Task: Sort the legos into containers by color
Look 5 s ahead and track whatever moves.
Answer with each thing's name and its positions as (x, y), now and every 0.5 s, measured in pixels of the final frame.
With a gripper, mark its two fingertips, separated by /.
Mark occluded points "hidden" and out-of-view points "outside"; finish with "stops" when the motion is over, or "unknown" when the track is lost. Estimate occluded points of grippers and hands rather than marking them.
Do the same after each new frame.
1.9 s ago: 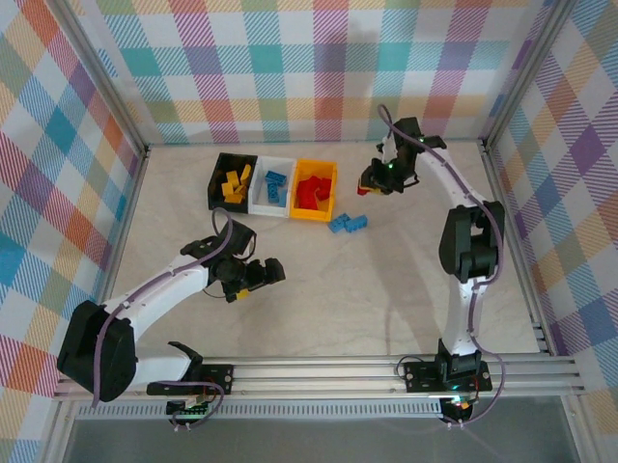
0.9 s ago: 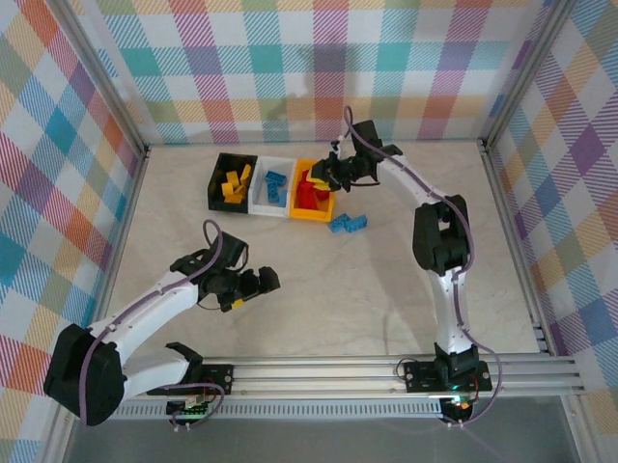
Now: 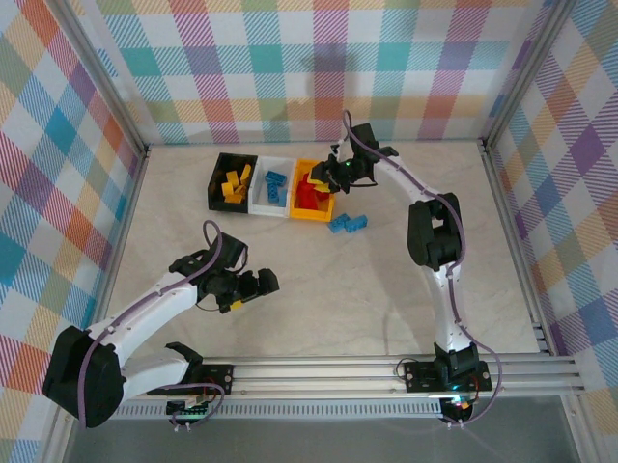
robot's left gripper: (243, 302)/(274, 289) (242, 303)/(272, 290) (242, 303)/(272, 291) (245, 303)/(275, 290) (250, 293)/(280, 281) (244, 289)/(275, 278) (215, 283)/(249, 273) (213, 284)/(247, 276) (213, 284)/(248, 276) (215, 285)/(250, 277) (231, 281)/(264, 275)
robot's right gripper: (308, 182)/(312, 186) (307, 180)/(315, 189) (306, 181)/(315, 189) (314, 180)/(324, 189) (349, 204)/(376, 221) (365, 217)/(389, 239) (358, 212)/(381, 229) (356, 214)/(373, 227) (358, 220)/(370, 228) (360, 226)/(366, 231) (351, 226)/(356, 230)

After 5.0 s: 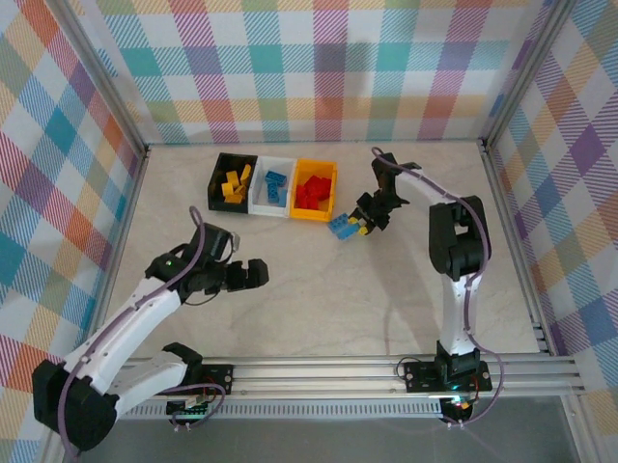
blue lego brick: (349, 231) (329, 230) (314, 237) hidden hidden hidden (273, 195) (267, 198) stops
blue lego brick: (339, 223) (339, 223) hidden hidden (339, 223) (339, 223) (339, 223) (339, 223) (339, 223) (316, 257) (293, 290)
robot's left gripper: (231, 281)/(263, 276) (278, 243)/(302, 269) (292, 224)/(310, 256) (297, 231)/(306, 249) (299, 237)/(303, 245) (278, 213)/(284, 219) (269, 188)/(277, 189) (258, 193)/(288, 191) (260, 238)/(291, 246) (250, 251)/(281, 259) (254, 264)/(286, 263)
robot's right gripper: (351, 226)/(356, 231) (333, 222)/(338, 227) (313, 231)/(318, 236) (300, 233)/(306, 238) (298, 226)/(310, 239) (336, 195)/(359, 220) (347, 207)/(373, 224) (367, 210)/(370, 215) (349, 199)/(350, 200) (333, 234)/(334, 235) (325, 268)/(325, 268)

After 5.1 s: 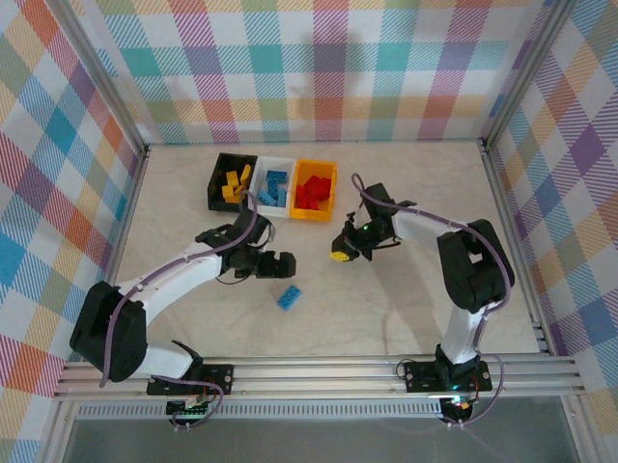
blue lego brick: (289, 297) (288, 298) (288, 299) (282, 293) hidden (275, 185) (273, 188) (273, 189) (269, 188) stops
robot's left gripper: (259, 271)/(290, 270) (273, 285)/(296, 298) (280, 291)/(294, 303) (278, 291)/(287, 297) (263, 214)/(274, 212) (271, 179)/(282, 176) (272, 177)/(282, 174) (272, 180)/(284, 177) (262, 182)/(290, 174) (228, 175)/(262, 168) (188, 227)/(224, 220)
robot's right gripper: (330, 256)/(330, 257) (343, 241)/(343, 241) (352, 241)/(352, 242) (348, 235)/(357, 243) (347, 242)/(370, 262) (351, 254)/(374, 274) (357, 264)/(380, 285) (360, 268)/(384, 290) (361, 267)/(384, 289) (360, 243)/(386, 259) (370, 222)/(401, 213)

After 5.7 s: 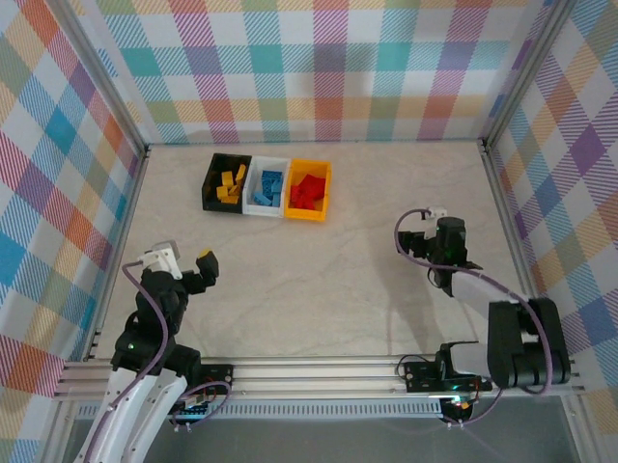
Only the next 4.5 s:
robot's left gripper: (168, 259)/(205, 251) (167, 247)/(206, 241) (184, 241)/(219, 238) (197, 228)/(230, 227) (195, 234)/(227, 231) (194, 226)/(226, 222) stops
robot's right gripper: (403, 233)/(436, 231) (400, 225)/(431, 223) (402, 222)/(433, 219) (401, 221)/(432, 218) (402, 221)/(433, 218) (401, 221)/(432, 218) (400, 231)/(432, 226) (405, 219)/(436, 217) stops

